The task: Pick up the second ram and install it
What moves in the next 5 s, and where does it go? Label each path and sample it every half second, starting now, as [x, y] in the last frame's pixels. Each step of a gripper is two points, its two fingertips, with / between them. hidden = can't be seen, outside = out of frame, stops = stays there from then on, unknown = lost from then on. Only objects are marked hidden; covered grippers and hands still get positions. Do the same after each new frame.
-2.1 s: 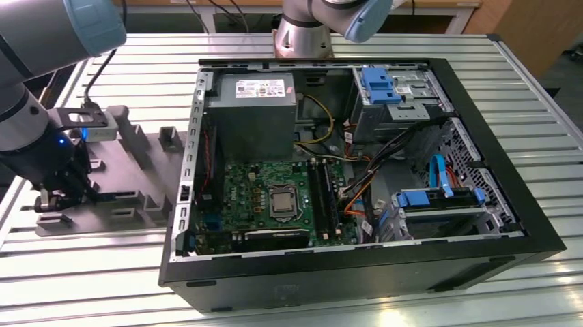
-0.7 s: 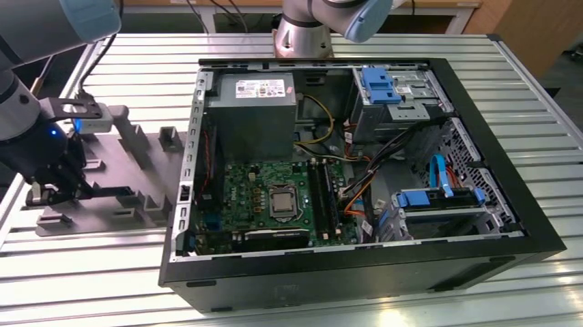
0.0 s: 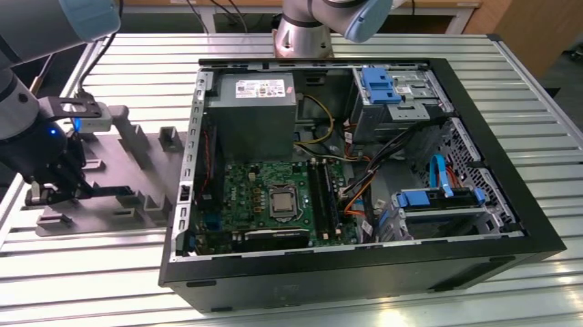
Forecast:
RAM stick: [90, 193] [89, 191] [88, 190] [86, 189] [85, 187] [83, 186] [81, 184] [80, 182] [77, 179] [75, 177] [74, 176]
gripper: [93, 204]/[92, 206] [92, 203]/[92, 206] [91, 203]/[91, 205] [90, 202]/[89, 204] [88, 200]/[88, 202] [87, 199]/[86, 201] [85, 197]/[85, 199] [84, 196]/[83, 198] [81, 193]/[81, 196] [78, 191]/[77, 193] [78, 190]/[77, 192]

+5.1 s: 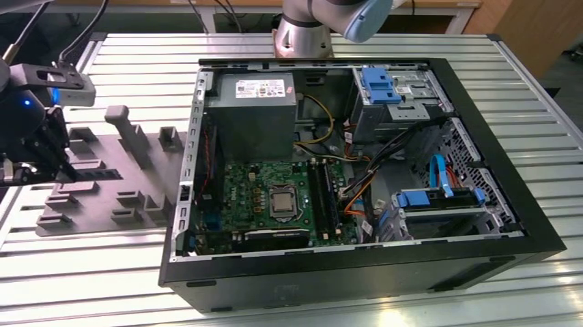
RAM stick: [74, 175] [71, 172] [68, 170] [65, 167] [62, 164] [59, 162] [58, 159] [55, 157] [53, 155] [50, 152] [48, 150]
gripper: [77, 190]/[77, 192] [76, 188]/[75, 191] [72, 185]/[71, 188] [69, 182]/[68, 184] [66, 179]/[65, 182] [64, 177]/[63, 180] [61, 175]/[61, 178] [60, 174]/[59, 176] [58, 172]/[57, 174] [56, 170]/[55, 173] [54, 168]/[53, 170]

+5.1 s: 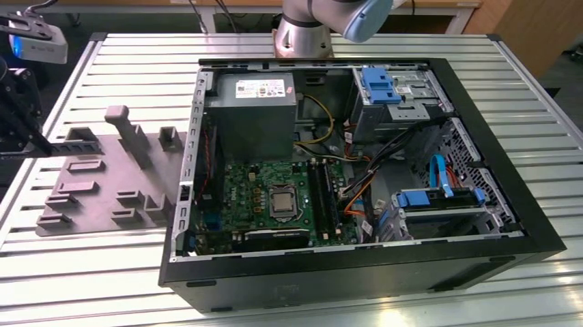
RAM stick: [47, 149] [44, 145] [40, 141] [36, 136] [28, 130] [18, 123] [10, 114] [2, 105] [0, 102] [2, 100] [12, 100]
gripper: [53, 167]/[52, 170] [49, 164]/[48, 166] [45, 160]/[44, 162] [40, 156]/[39, 158] [35, 151]/[34, 153] [29, 145]/[28, 147] [22, 138]/[20, 140] [14, 130]/[12, 132] [9, 125]/[7, 127] [9, 124]/[7, 127] [17, 124]/[15, 127]

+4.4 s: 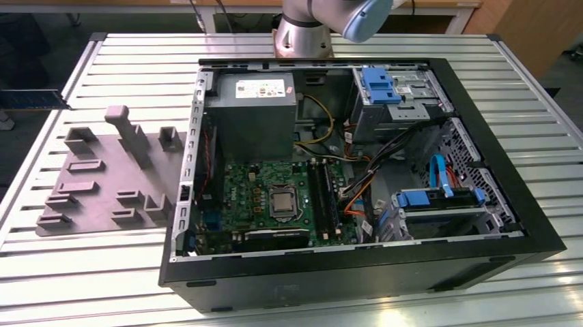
RAM stick: [0, 100] [10, 100] [20, 99] [30, 99] [39, 99] [47, 98] [55, 98] [62, 98] [69, 98] [76, 98] [82, 98]
gripper: [9, 124]/[7, 127] [15, 124]/[13, 127] [27, 124]/[25, 126] [38, 123]/[37, 126] [50, 122]/[49, 125] [58, 122]/[57, 125] [65, 122]/[63, 124] [69, 121]/[68, 124] [76, 121]/[74, 124] [82, 121]/[80, 123] [87, 121]/[86, 123]

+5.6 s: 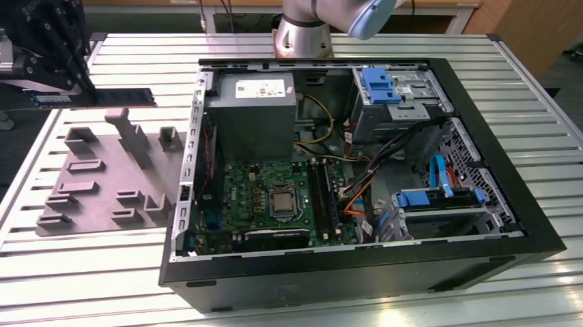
RAM stick: [91, 98] [100, 97] [109, 97] [118, 97] [124, 97] [129, 97] [135, 97] [138, 97] [141, 97] [144, 97] [147, 97]
gripper: [95, 120]/[94, 123] [103, 120]/[102, 123] [112, 119]/[111, 122] [119, 119]/[118, 122] [126, 119]/[125, 122] [132, 119]/[131, 122] [136, 119]/[135, 121] [140, 119]/[139, 121] [143, 119]/[143, 121] [146, 119]/[146, 121] [149, 119]/[148, 121]

